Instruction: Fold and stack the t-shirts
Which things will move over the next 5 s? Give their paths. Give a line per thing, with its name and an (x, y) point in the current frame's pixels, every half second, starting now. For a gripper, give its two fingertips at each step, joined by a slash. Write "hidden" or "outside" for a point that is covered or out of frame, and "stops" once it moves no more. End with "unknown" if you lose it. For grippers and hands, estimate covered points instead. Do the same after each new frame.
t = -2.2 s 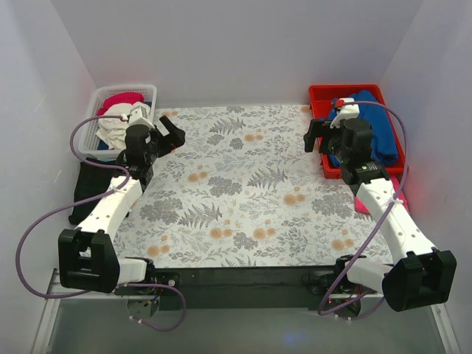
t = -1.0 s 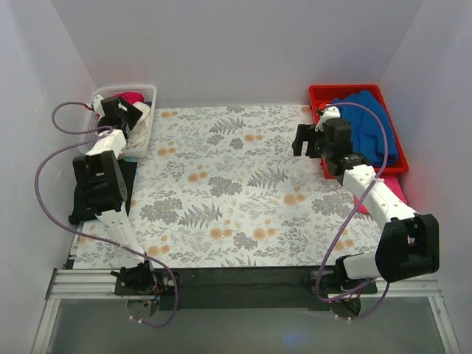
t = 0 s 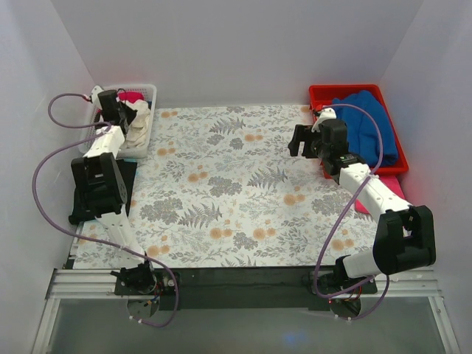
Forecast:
cream t-shirt: (127, 125) (141, 113) (197, 137) (214, 166) (232, 181) (234, 182) (234, 182) (234, 182) (234, 182) (236, 182) (250, 182)
robot's left gripper: (132, 112)/(133, 111) (135, 61)/(137, 60) (213, 84)/(214, 84) (279, 185)/(281, 186) (307, 186)/(308, 187) (273, 175)/(296, 184) (226, 155)/(246, 153) (206, 174)/(224, 167) (195, 179)/(213, 171) (191, 182)/(198, 179) (188, 191)/(190, 190)
robot's right gripper: (290, 145)/(310, 144) (293, 138)/(314, 137) (319, 125)/(344, 126) (333, 134)/(360, 137) (332, 140)/(358, 144) (332, 144)/(359, 149) (293, 166)/(317, 162) (275, 185)/(295, 178) (270, 179)/(286, 174) (283, 177)/(283, 177) (322, 173)/(322, 173)

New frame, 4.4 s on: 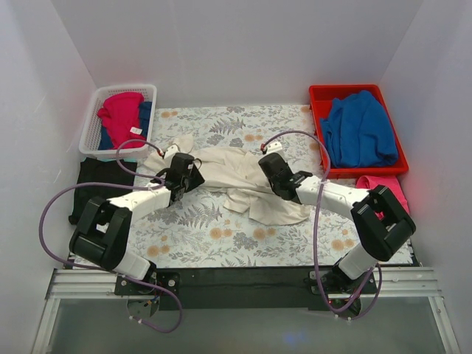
cream t-shirt: (234, 182) (248, 182) (261, 184) (261, 184) (261, 184) (261, 184) (261, 184) (266, 184) (271, 185) (265, 186) (262, 186)
robot's left gripper: (190, 182)/(201, 177) (189, 190)/(190, 189) (186, 189)/(188, 188) (188, 185)/(190, 184) (187, 188)/(193, 185) (188, 188)/(193, 185) (188, 189)/(193, 185) (189, 183)/(195, 179) (203, 145)/(211, 141) (227, 128)/(235, 124) (227, 132)/(237, 128)
robot's right gripper: (281, 178)/(281, 178) (317, 172)/(317, 172) (340, 180)/(346, 181) (304, 180)/(313, 179) (283, 201)/(294, 197) (287, 195)/(297, 191) (285, 192)/(285, 192) (305, 170)/(305, 170) (347, 158)/(347, 158) (341, 168)/(341, 168) (336, 174)/(336, 174)

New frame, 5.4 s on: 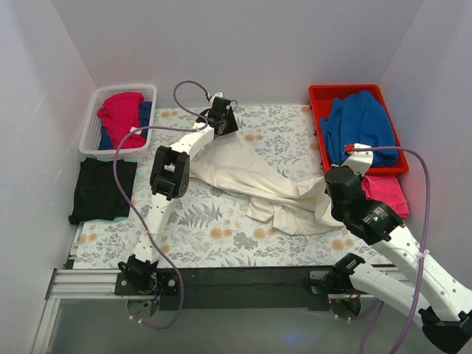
cream t-shirt: (262, 186) (263, 187) (263, 187) (264, 187) (265, 187) (265, 187) (271, 183) (261, 160) (274, 149) (269, 177) (238, 175)
robot's left gripper: (225, 133)/(234, 130) (210, 144)/(221, 140) (210, 144)/(214, 143) (209, 143)/(220, 141) (207, 139)/(219, 138) (212, 139)/(213, 139) (203, 143)/(205, 143) (172, 70)/(174, 69) (138, 84)/(140, 83) (118, 78)/(120, 77) (173, 82)/(175, 81)
robot's right gripper: (338, 174)/(338, 174) (337, 177)/(337, 177) (338, 177)/(338, 177) (338, 177)/(338, 177) (338, 178)/(338, 178) (338, 178)/(338, 178) (339, 148)/(339, 148) (354, 100)/(354, 100) (427, 93)/(427, 93) (420, 69)/(420, 69) (323, 56)/(323, 56)

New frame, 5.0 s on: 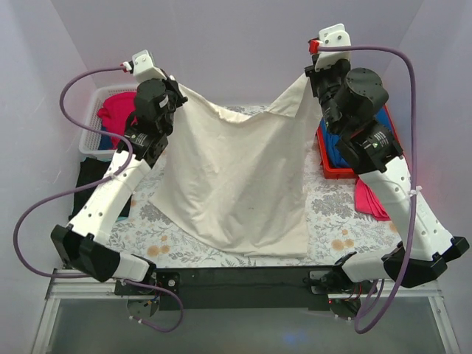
cream t-shirt: (238, 176) (287, 115) (281, 147) (257, 185) (243, 198) (241, 172) (247, 131) (252, 121) (251, 146) (254, 135) (276, 115)
robot's left gripper: (173, 82)/(175, 81) (147, 70)/(149, 68) (107, 66)/(109, 65) (169, 75)/(172, 75) (180, 135)/(181, 134) (175, 106)/(177, 105) (126, 64)/(128, 62) (88, 89)/(90, 88) (108, 71)/(110, 69) (128, 70)/(130, 69) (82, 80)/(84, 78)
robot's right gripper: (323, 56)/(323, 56) (399, 49)/(399, 49) outside (317, 55)/(317, 55) (300, 107)/(300, 107) (307, 86)/(307, 86) (369, 43)/(369, 43) (429, 62)/(429, 62) (396, 32)/(396, 32) (371, 32)/(371, 32) (438, 71)/(438, 71)

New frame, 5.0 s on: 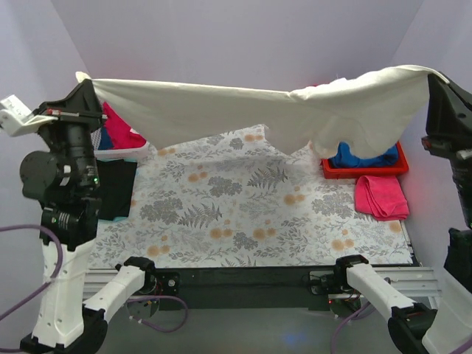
cream t-shirt: (277, 111) (262, 164) (245, 201) (238, 199) (238, 183) (236, 182) (235, 187) (235, 201) stops
robot's left gripper: (86, 78)/(88, 77) (70, 63)/(72, 62) (165, 114)/(167, 113) (181, 130)/(183, 129) (174, 107)/(175, 106) (167, 113)/(168, 112) (164, 123)/(165, 122) (166, 143)/(167, 141) (164, 158)/(170, 150) (158, 164)/(162, 155) (155, 175)/(160, 166)
robot's right gripper: (433, 67)/(433, 67) (464, 67)/(464, 67) (309, 80)/(309, 80) (297, 101)/(297, 101) (303, 93)/(303, 93) (305, 98)/(305, 98) (304, 129)/(304, 129) (301, 167)/(301, 167) (305, 184)/(306, 184) (305, 189)/(309, 190) (278, 199)/(283, 198)

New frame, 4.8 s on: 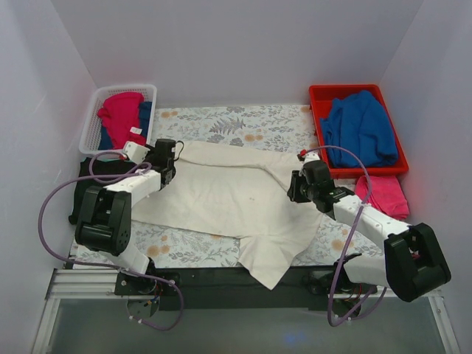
cream t-shirt: (235, 201) (235, 201) (236, 202) (239, 205) (241, 207) stops
robot's left gripper: (154, 166)/(159, 156) (155, 183)/(160, 173) (155, 190)/(160, 180) (157, 195)/(162, 187) (161, 210)/(162, 208) (152, 217)/(154, 214) (150, 194)/(157, 183) (160, 183)/(167, 175) (165, 180)/(169, 175) (159, 177)/(160, 175) (151, 178)/(152, 176)
robot's right gripper: (289, 192)/(293, 192) (278, 213)/(282, 213) (286, 216)/(290, 216) (294, 217)/(298, 217) (298, 217)/(302, 218) (300, 218)/(304, 219) (283, 193)/(290, 192) (248, 211)/(254, 207) (251, 207)/(257, 203) (253, 205)/(260, 202) (255, 204)/(262, 201)

